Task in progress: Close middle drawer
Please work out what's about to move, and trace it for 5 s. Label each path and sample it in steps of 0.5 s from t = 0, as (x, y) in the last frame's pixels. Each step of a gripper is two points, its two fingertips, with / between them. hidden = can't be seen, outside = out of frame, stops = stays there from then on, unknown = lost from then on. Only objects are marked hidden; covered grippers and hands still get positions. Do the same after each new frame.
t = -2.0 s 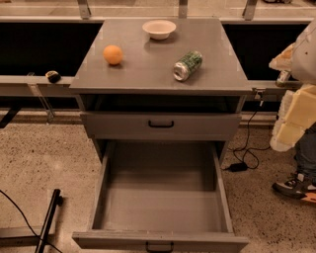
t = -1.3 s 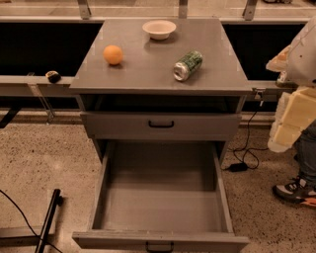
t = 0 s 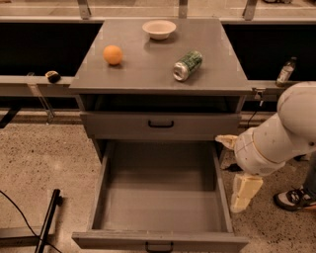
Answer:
robot gripper: (216, 138)/(235, 210) (206, 157)/(222, 224) (198, 177)/(211, 235) (193, 196)/(203, 242) (192, 213)/(199, 245) (192, 231)/(195, 247) (191, 244)/(192, 248) (190, 240)/(192, 244) (190, 236)/(191, 240) (191, 228)/(192, 232) (192, 220)/(193, 224)

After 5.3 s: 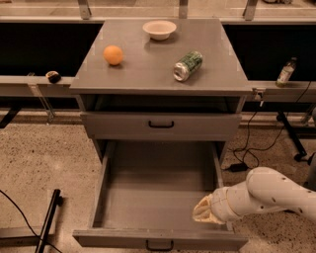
gray drawer with black handle: (160, 191) (160, 191) (160, 191) (160, 191) (160, 191) (160, 191) (160, 188) (160, 185) (160, 183) (160, 178) (161, 170)
robot gripper: (193, 214)/(194, 219) (194, 221)/(195, 225) (195, 227)/(197, 231) (196, 236)/(197, 239) (197, 244)/(198, 248) (197, 249)/(198, 251) (196, 243)/(197, 248) (197, 239)/(197, 243) (196, 233)/(196, 237) (193, 224)/(193, 228) (190, 212)/(190, 215)

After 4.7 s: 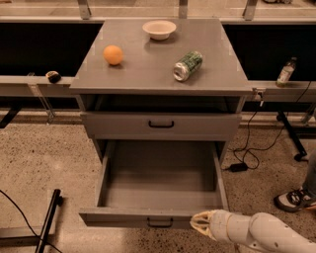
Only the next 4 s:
gray drawer with black handle: (160, 176) (161, 167) (161, 162) (161, 160) (160, 157) (161, 150) (161, 143) (161, 139) (161, 137)
robot gripper: (191, 220)/(191, 224) (190, 208)/(190, 211) (190, 201)/(190, 205) (190, 197)/(190, 201) (190, 194)/(190, 197) (188, 183)/(188, 187) (187, 173)/(187, 176) (188, 165)/(188, 168) (188, 162)/(188, 165)

